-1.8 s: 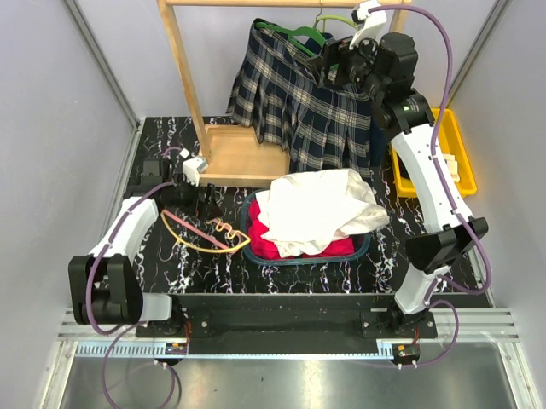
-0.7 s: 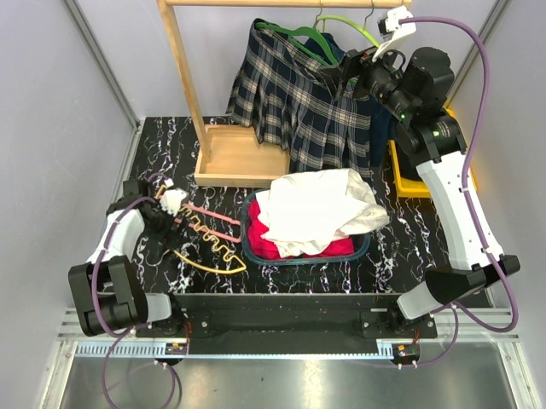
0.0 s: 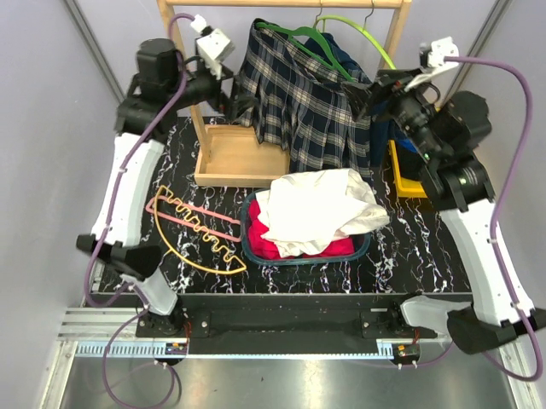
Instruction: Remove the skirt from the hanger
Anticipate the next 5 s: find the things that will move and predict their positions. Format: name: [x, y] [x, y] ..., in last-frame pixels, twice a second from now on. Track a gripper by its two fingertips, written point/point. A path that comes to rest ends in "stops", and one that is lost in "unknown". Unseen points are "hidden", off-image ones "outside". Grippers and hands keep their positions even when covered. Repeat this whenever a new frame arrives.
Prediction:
plaid skirt: [303, 101] [303, 101] [303, 101] [301, 100] [292, 94] [292, 96] [298, 101] stops
blue denim skirt: [350, 98] [350, 98] [350, 98] [351, 98] [356, 96] [358, 99] [362, 102] [362, 102] [360, 102] [357, 101] [354, 101]
robot's left gripper: [235, 75]/[257, 100] [275, 53]/[294, 78] [309, 47]/[325, 81] [334, 42]/[360, 63] [338, 62]/[371, 74] [292, 72]/[327, 83] [289, 32]/[325, 39] [201, 54]/[237, 60] [190, 77]/[222, 82] [183, 81]/[215, 86] [183, 81]/[214, 86]
robot's right gripper: [344, 83]/[377, 71] [354, 96]/[385, 87] [354, 101]/[385, 93] [372, 117]/[405, 108] [396, 141]/[429, 134] [380, 150]/[412, 142] [371, 138]/[404, 127] [307, 80]/[332, 71] [307, 26]/[334, 11] [295, 53]/[313, 44] [308, 48]/[308, 48]

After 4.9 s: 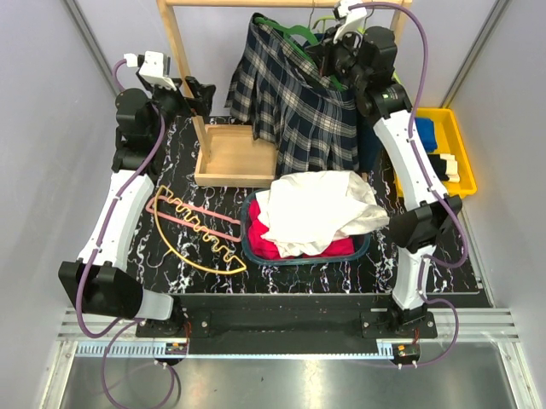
plaid skirt: [297, 101] [307, 95] [317, 156] [326, 154] [321, 150] [330, 152] [303, 152] [296, 171] [316, 206] [314, 232] [309, 243]
dark green hanger: [302, 49] [317, 41] [341, 106] [336, 96] [335, 89] [335, 88] [325, 76] [375, 47] [418, 30] [442, 31] [421, 38]
white cloth: [317, 212] [317, 214] [316, 225] stops
robot's left gripper: [182, 81]/[214, 86] [190, 81]/[220, 88] [216, 66]/[238, 76] [202, 52]/[206, 57] [239, 80]/[237, 88] [277, 95]/[273, 102] [254, 97]/[254, 97] [261, 100]/[261, 100] [317, 158]/[317, 158] [301, 202]/[301, 202] [279, 212]/[283, 233]
robot's right gripper: [307, 49]/[307, 49] [321, 42]/[321, 42] [356, 107]/[356, 107] [347, 96]/[347, 96] [349, 86]/[349, 86] [346, 88]/[346, 88] [350, 91]/[350, 91] [387, 84]/[387, 84] [436, 25]/[436, 25] [464, 29]/[464, 29] [443, 38]/[443, 38]

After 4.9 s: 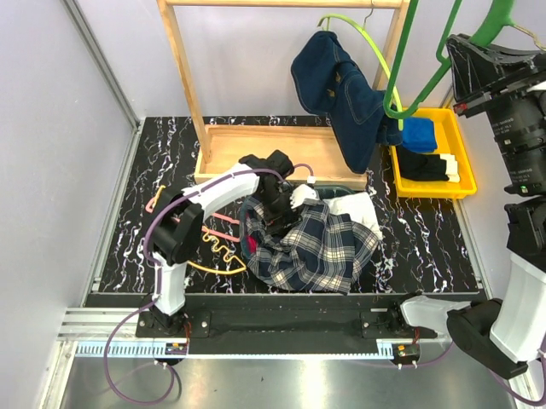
plaid skirt: [310, 245] [306, 236] stops
dark green hanger: [438, 34] [381, 46] [253, 114] [198, 175] [188, 213] [189, 224] stops
blue denim skirt: [346, 97] [346, 97] [346, 97] [346, 97] [346, 97] [346, 97] [346, 97] [345, 96] [346, 100] [337, 84] [336, 95]
robot's left gripper: [282, 223]/[285, 243] [229, 94]/[247, 109] [134, 82]/[155, 86] [144, 98]/[160, 99] [152, 100]/[165, 102] [161, 94]/[173, 98] [172, 89]/[185, 94] [172, 97]/[187, 102] [169, 102]/[183, 105] [170, 103]/[184, 105] [173, 99]/[186, 101]
robot's right gripper: [454, 33]/[454, 33] [392, 55]/[392, 55] [254, 121]/[254, 121] [207, 175]/[207, 175] [197, 206]/[200, 206] [212, 169]/[233, 163] [378, 50]/[421, 49] [359, 57]/[394, 53] [357, 25]/[392, 23] [355, 35]/[361, 35] [358, 34]/[359, 34]

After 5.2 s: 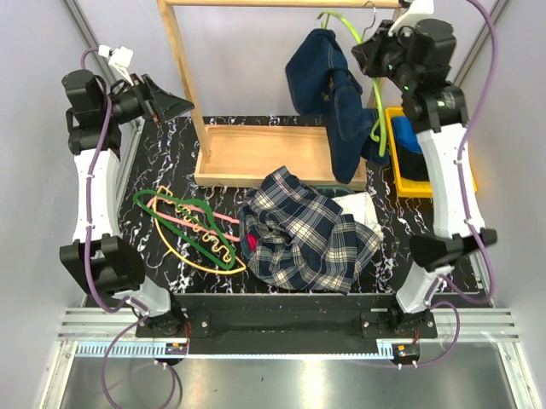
blue denim skirt: [336, 102] [324, 132] [328, 133] [327, 138] [330, 138] [330, 138] [325, 138] [310, 138] [274, 132] [245, 124] [321, 187]
lime green hanger: [363, 72] [360, 95] [361, 96] [361, 100] [360, 100] [360, 100] [359, 101] [363, 118] [386, 157] [433, 151] [472, 121]
robot's left gripper: [180, 101]/[193, 103] [238, 99]/[243, 105] [274, 91]/[272, 98] [230, 76]/[231, 82] [273, 95]/[271, 102] [277, 101]/[276, 106] [287, 109]/[283, 112] [270, 81]/[269, 82] [250, 61]/[249, 62] [273, 66]/[273, 68] [309, 150]/[308, 150]
robot's right gripper: [356, 49]/[358, 49] [357, 75]/[358, 75] [358, 72]/[359, 72] [356, 77]/[357, 77] [356, 76]/[357, 76] [356, 77]/[357, 77] [356, 77]/[357, 77] [358, 90]/[359, 90] [380, 147]/[381, 147] [438, 121]/[440, 122] [499, 92]/[501, 93]

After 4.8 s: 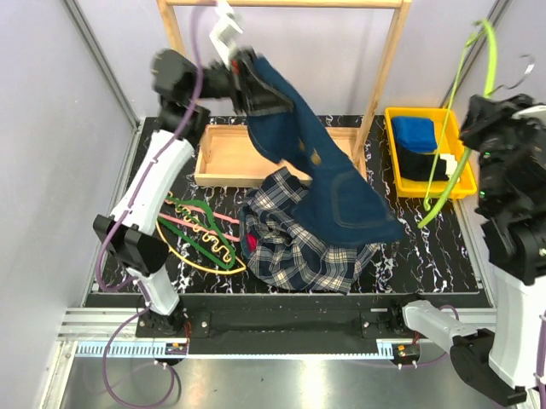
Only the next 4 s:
blue denim skirt: [320, 166] [322, 214] [313, 223] [311, 219] stops
lime green hanger: [464, 124] [482, 118] [467, 118] [439, 121] [311, 150] [221, 203] [198, 217] [195, 222] [196, 222]
robot's left gripper: [295, 102]/[295, 103] [289, 188]/[289, 189] [260, 216]/[265, 232] [243, 125]/[257, 151] [151, 131]/[183, 143] [137, 138]/[174, 150] [145, 146]/[180, 159] [150, 150]/[184, 165] [154, 152]/[186, 165]
robot's right gripper: [478, 98]/[480, 98] [496, 96]/[498, 97] [478, 92]/[480, 92] [447, 92]/[449, 93] [291, 141]/[292, 140] [205, 182]/[206, 182] [185, 194]/[186, 194] [176, 205]/[202, 198] [226, 157]/[261, 148]

